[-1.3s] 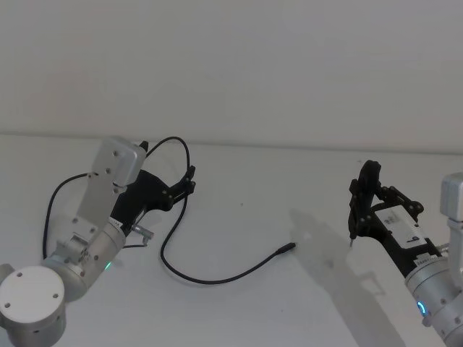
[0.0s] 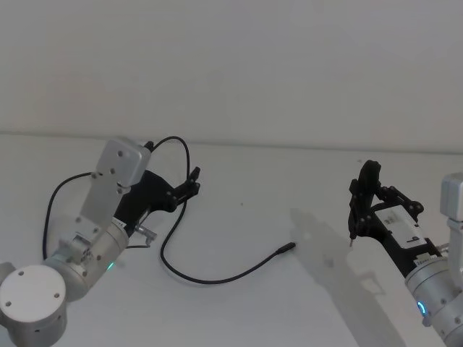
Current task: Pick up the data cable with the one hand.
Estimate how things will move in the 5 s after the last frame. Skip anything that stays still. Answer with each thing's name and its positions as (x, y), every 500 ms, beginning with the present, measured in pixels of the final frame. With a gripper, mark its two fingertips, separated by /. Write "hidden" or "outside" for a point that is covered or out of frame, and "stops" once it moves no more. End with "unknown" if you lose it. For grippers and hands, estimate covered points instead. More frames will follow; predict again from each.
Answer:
left gripper: (150, 143)/(198, 169) (174, 163)/(213, 199) (198, 182)/(228, 229) (212, 201)/(237, 252) (218, 217)/(242, 268) (225, 223)/(246, 275) (231, 228)/(251, 279) (235, 228)/(254, 279) (235, 229)/(254, 274) (236, 242)/(249, 265) (239, 249)/(243, 255)

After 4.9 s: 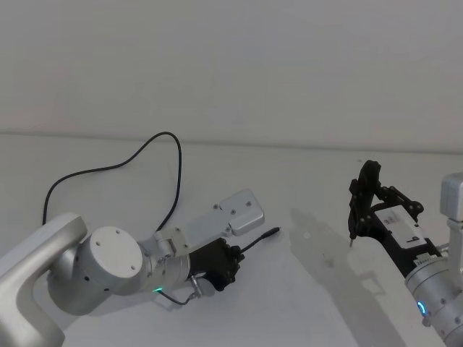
black data cable: (161, 205) (162, 204) (170, 202) (173, 200) stops
black electric screwdriver: (362, 198) (363, 197) (368, 176) (370, 163) (371, 150) (362, 146) (357, 144) stops
left gripper: (238, 249)/(242, 256) (241, 247)/(245, 254) (256, 234)/(260, 241) (260, 228)/(263, 235) (263, 222)/(267, 228) stops
right gripper: (354, 183)/(374, 187) (355, 181)/(375, 185) (361, 159)/(381, 163) (363, 146)/(383, 151) (365, 132)/(385, 139) (357, 127)/(376, 134) (351, 126)/(371, 133) stops

